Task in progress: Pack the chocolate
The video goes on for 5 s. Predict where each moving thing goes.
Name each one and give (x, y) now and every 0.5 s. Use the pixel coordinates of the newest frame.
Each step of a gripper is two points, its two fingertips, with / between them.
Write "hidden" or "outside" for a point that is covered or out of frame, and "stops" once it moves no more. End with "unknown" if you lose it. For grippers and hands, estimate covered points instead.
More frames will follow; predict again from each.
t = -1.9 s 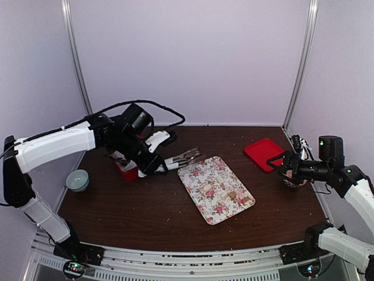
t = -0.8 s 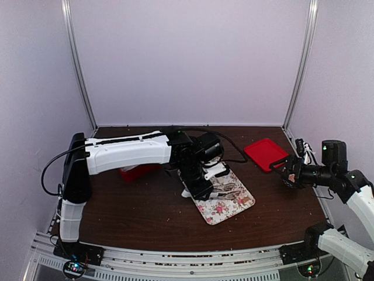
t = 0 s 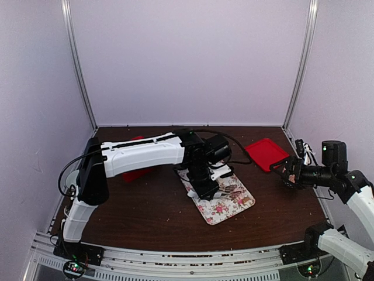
white-handled metal tongs: (214, 192) (211, 187) (193, 173) (150, 159) (122, 157) (121, 160) (121, 158) (145, 159) (183, 180) (209, 198) (221, 202)
caramel-brown chocolate: (234, 193) (231, 186) (213, 171) (167, 154) (135, 152) (134, 158) (133, 158) hidden hidden hidden hidden
robot's left gripper: (205, 193)/(210, 200) (205, 191)/(209, 197) (193, 177)/(198, 182) (138, 161)/(144, 163) (111, 164)/(117, 164) (114, 167)/(120, 167) (112, 163)/(119, 164) (129, 157)/(136, 159) (171, 184)/(177, 192) (200, 201)/(205, 209) (210, 204)/(216, 212)

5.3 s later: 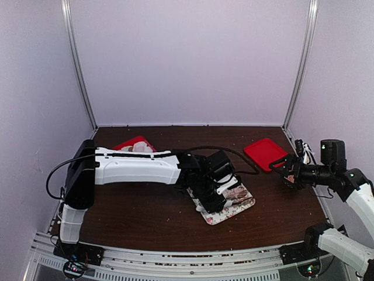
white-handled metal tongs: (226, 203) (225, 198) (215, 182) (157, 153) (127, 152) (127, 159) (121, 164) (120, 164) (123, 154) (143, 157) (169, 174)
brown square chocolate: (245, 200) (245, 195) (237, 175) (177, 144) (144, 143) (143, 153) (137, 159) (136, 161) (134, 162) hidden hidden
robot's left gripper: (215, 203)/(220, 210) (217, 203)/(221, 207) (206, 187)/(210, 192) (147, 157)/(151, 159) (119, 154)/(123, 155) (121, 165)/(125, 165) (114, 169)/(118, 170) (112, 170)/(117, 171) (112, 159)/(118, 159) (143, 161)/(148, 164) (167, 185)/(171, 191)
robot's right gripper: (269, 166)/(280, 176) (270, 165)/(280, 175) (269, 165)/(279, 176) (264, 164)/(274, 175) (260, 156)/(270, 168) (259, 149)/(268, 161) (257, 150)/(267, 161) (257, 149)/(267, 161) (257, 149)/(267, 161) (258, 147)/(269, 158) (259, 150)/(270, 160)

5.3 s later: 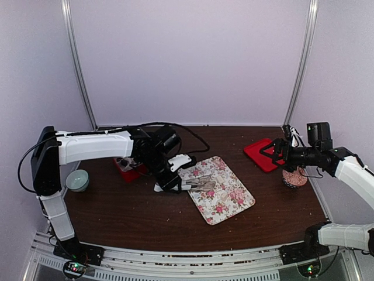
white-handled metal tongs: (186, 185) (187, 186) (183, 178) (156, 151) (124, 143) (124, 149) (124, 149) (125, 145) (132, 134) (164, 157) (175, 171)
round cream chocolate: (207, 188) (207, 186) (203, 176) (176, 145) (139, 136) (136, 144) (137, 147) (138, 148) (138, 149) hidden hidden
robot's left gripper: (175, 186)/(179, 192) (175, 188)/(179, 194) (174, 184)/(178, 188) (142, 149)/(147, 151) (117, 149)/(122, 150) (116, 155)/(121, 156) (119, 152)/(124, 153) (118, 152)/(125, 153) (124, 140)/(130, 142) (158, 162)/(164, 166) (164, 175)/(169, 180)

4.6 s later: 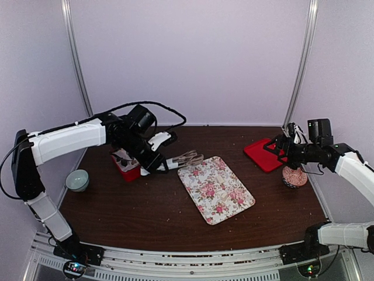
white-handled metal tongs: (173, 163) (179, 175) (192, 183) (196, 181) (199, 179) (186, 169) (153, 153) (130, 150) (133, 155) (135, 152) (142, 146)
white chocolate: (220, 180) (220, 180) (220, 180) (220, 180) (220, 178) (207, 166) (171, 147) (144, 142) (146, 149) stops
robot's left gripper: (162, 167)/(167, 172) (167, 179)/(172, 185) (181, 182)/(186, 189) (185, 181)/(190, 189) (190, 179)/(194, 185) (181, 174)/(186, 179) (139, 154)/(145, 156) (124, 155)/(129, 156) (125, 162)/(132, 163) (125, 157)/(132, 158) (129, 147)/(136, 149)

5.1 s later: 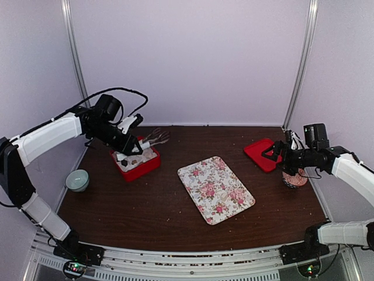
white-handled metal tongs: (144, 145) (166, 170) (185, 192) (194, 197) (199, 193) (180, 180) (145, 152) (128, 151) (132, 158) (132, 159) (133, 153)
white chocolate: (224, 196) (224, 196) (224, 196) (224, 195) (222, 194) (204, 177) (166, 145) (146, 144) (149, 154) stops
robot's left gripper: (135, 150)/(141, 153) (155, 171)/(160, 176) (176, 192)/(180, 200) (184, 195)/(188, 204) (191, 194)/(194, 199) (170, 181)/(173, 186) (132, 149)/(136, 151) (121, 156)/(125, 156) (125, 164)/(129, 164) (124, 165)/(129, 165) (123, 158)/(129, 158)

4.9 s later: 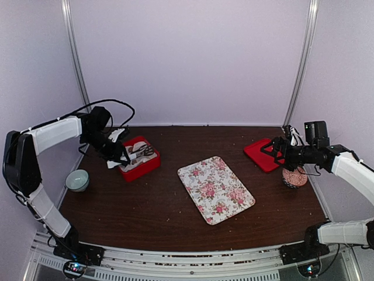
white-handled metal tongs: (131, 156) (136, 142) (171, 156) (195, 169) (205, 174) (211, 176) (212, 178) (211, 181) stops
robot's left gripper: (124, 162)/(129, 162) (129, 148)/(135, 149) (162, 160)/(167, 164) (185, 171)/(190, 176) (193, 177)/(198, 182) (204, 179)/(208, 184) (202, 182)/(208, 189) (198, 177)/(208, 188) (190, 153)/(206, 167) (179, 150)/(197, 163) (175, 149)/(193, 162)
robot's right gripper: (261, 149)/(274, 160) (261, 149)/(273, 160) (261, 150)/(273, 161) (261, 151)/(274, 161) (262, 151)/(274, 162) (262, 152)/(274, 162) (261, 152)/(274, 163) (263, 143)/(277, 154) (283, 132)/(297, 142) (287, 140)/(297, 145) (286, 153)/(295, 156)

